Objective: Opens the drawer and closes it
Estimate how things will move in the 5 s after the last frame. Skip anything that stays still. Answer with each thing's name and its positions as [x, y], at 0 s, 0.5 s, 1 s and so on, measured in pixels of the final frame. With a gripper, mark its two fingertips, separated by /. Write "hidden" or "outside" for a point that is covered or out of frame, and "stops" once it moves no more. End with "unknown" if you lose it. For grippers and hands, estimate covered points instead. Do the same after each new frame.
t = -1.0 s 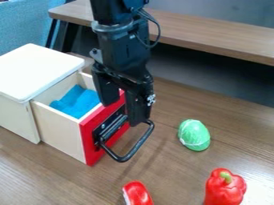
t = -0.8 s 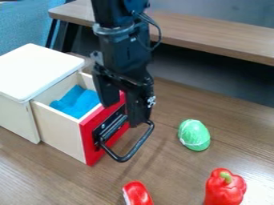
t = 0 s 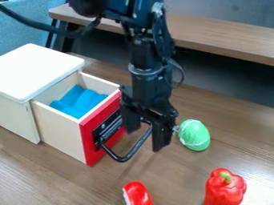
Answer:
red-fronted wooden drawer with black handle: [81, 116] [81, 116] [81, 116] [72, 112] [63, 109] [54, 105] [45, 101] [42, 100] stops
black robot gripper: [133, 131]/[159, 149] [125, 133]/[152, 150] [113, 130]/[140, 145] [101, 126]/[128, 140] [90, 122]/[116, 135] [78, 116]/[104, 128] [64, 110]/[90, 121] [60, 108]/[86, 121] [72, 111]/[97, 126] [104, 117]/[129, 132] [118, 113]/[143, 128]

